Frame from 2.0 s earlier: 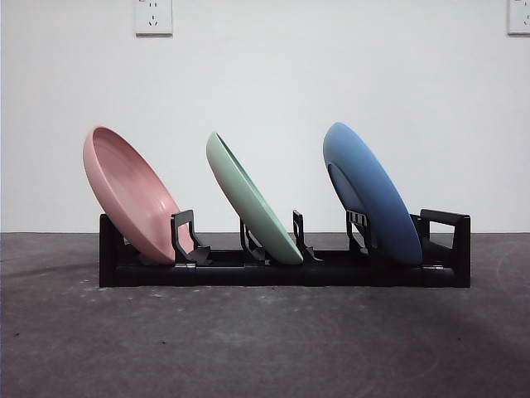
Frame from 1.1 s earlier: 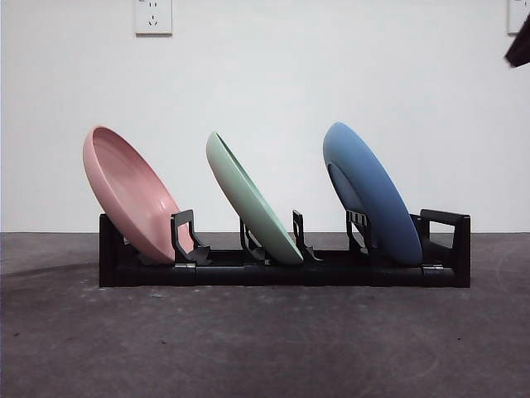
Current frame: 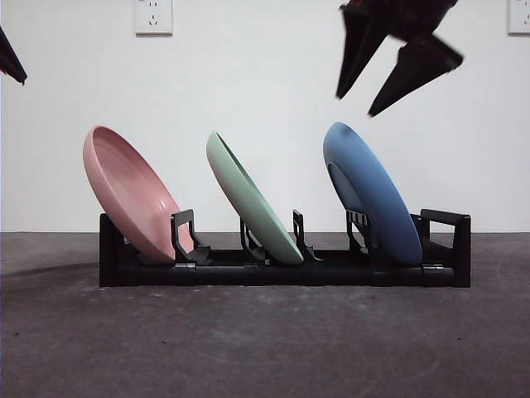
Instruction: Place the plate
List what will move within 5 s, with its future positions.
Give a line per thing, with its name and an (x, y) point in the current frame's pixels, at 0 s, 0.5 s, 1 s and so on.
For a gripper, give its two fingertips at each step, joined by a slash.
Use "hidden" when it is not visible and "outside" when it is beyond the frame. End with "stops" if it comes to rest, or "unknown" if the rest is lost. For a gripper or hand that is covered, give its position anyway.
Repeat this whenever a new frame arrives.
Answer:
blue plate: (372, 194) (371, 193) (350, 124) (355, 43) (372, 16) (391, 83) (312, 202) (227, 290) (262, 310) (265, 327) (265, 327)
right gripper: (339, 98)/(370, 115) (322, 142)/(345, 144) (315, 67)/(326, 66) outside outside outside (285, 208)/(295, 192) (243, 323)/(248, 301) (265, 357)/(267, 333) (277, 393)/(270, 333) (170, 239)/(185, 228)

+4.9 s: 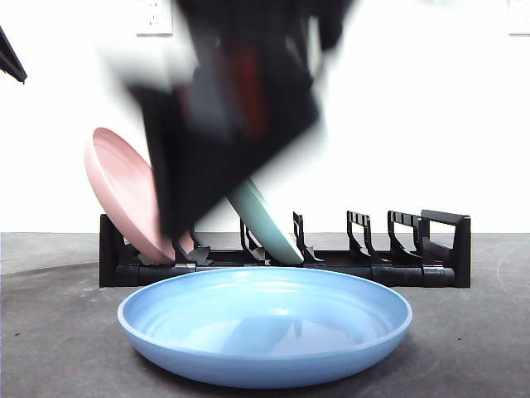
pink plate: (137, 196) (137, 196) (137, 196) (137, 196) (137, 196) (137, 195) (132, 179) (117, 107) (89, 57) (87, 101) (132, 194)
left gripper: (22, 83)/(26, 78) (22, 83)/(26, 78) (5, 91)/(49, 59) (37, 70)/(82, 51) (68, 97)/(112, 93) (91, 133)/(122, 138) (96, 119)/(107, 124) (69, 54)/(76, 59) (29, 2)/(36, 5) outside outside
right gripper: (170, 239)/(185, 228) outside (413, 6)/(446, 13) (434, 22)/(466, 37) (445, 30)/(479, 47) (449, 34)/(483, 49) (450, 35)/(484, 51) (450, 37)/(485, 52) (451, 37)/(486, 53) (455, 42)/(490, 56) (458, 44)/(494, 58)

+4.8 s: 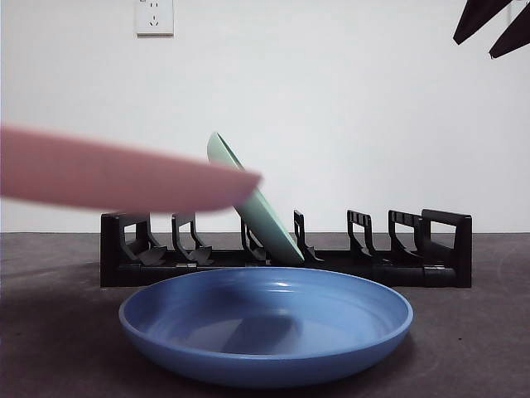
pink plate: (104, 168) (181, 238) (248, 296) (263, 309) stops
green plate: (253, 200) (253, 200) (253, 200) (253, 200) (253, 200) (253, 200) (253, 200) (253, 200) (252, 198) (257, 166) (271, 81)
left gripper: outside outside (125, 269)/(139, 270) (120, 285)/(142, 286) (69, 274)/(122, 269) outside outside outside outside outside outside
right gripper: (456, 43)/(492, 57) (460, 45)/(496, 58) (463, 47)/(500, 59) (462, 47)/(499, 59) (444, 55)/(481, 70) (366, 79)/(401, 102) (224, 80)/(258, 106) (201, 130)/(233, 147) (201, 137)/(219, 141) (211, 103)/(221, 102) (228, 32)/(237, 31)

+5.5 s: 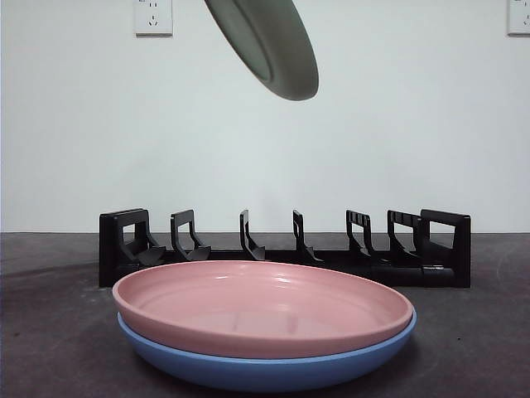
green plate: (259, 27) (285, 52) (300, 134) (304, 218) (291, 260) (278, 280) (267, 293) stops
right gripper: outside outside (254, 137)/(265, 124) (266, 203)/(275, 189) (270, 265)/(276, 248) (264, 288)/(272, 267) (251, 240)/(267, 224) (271, 15)/(302, 24) (426, 51)/(440, 54) (471, 59)/(477, 62) (466, 51)/(472, 55)

